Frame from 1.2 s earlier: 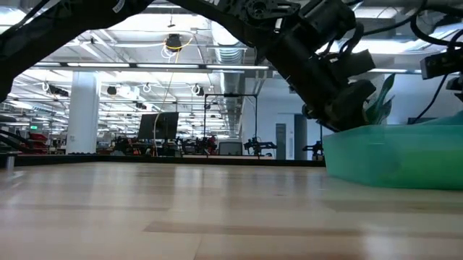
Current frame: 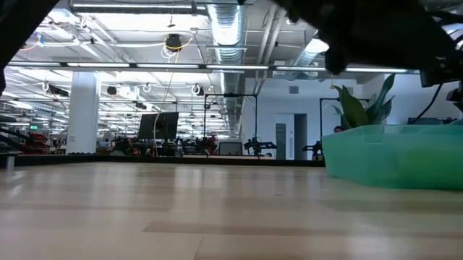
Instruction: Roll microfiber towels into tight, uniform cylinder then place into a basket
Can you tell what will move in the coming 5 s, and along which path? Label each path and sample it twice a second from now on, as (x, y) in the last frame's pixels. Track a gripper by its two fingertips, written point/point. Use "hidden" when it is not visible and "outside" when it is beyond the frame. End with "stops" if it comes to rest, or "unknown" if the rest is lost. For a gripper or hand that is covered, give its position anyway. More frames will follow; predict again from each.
left gripper: (439, 64)/(455, 56) (442, 74)/(460, 67) (431, 54)/(449, 46) outside outside outside (118, 6)/(128, 18) (107, 17)/(113, 24) (95, 29)/(98, 33) (90, 31)/(93, 35) (88, 30)/(90, 34)
right gripper: outside outside outside outside (384, 26)/(389, 28) outside (369, 31)/(372, 34) (375, 31)/(378, 35) (376, 46)/(379, 49) (381, 58)/(384, 61) (387, 63)/(389, 67)

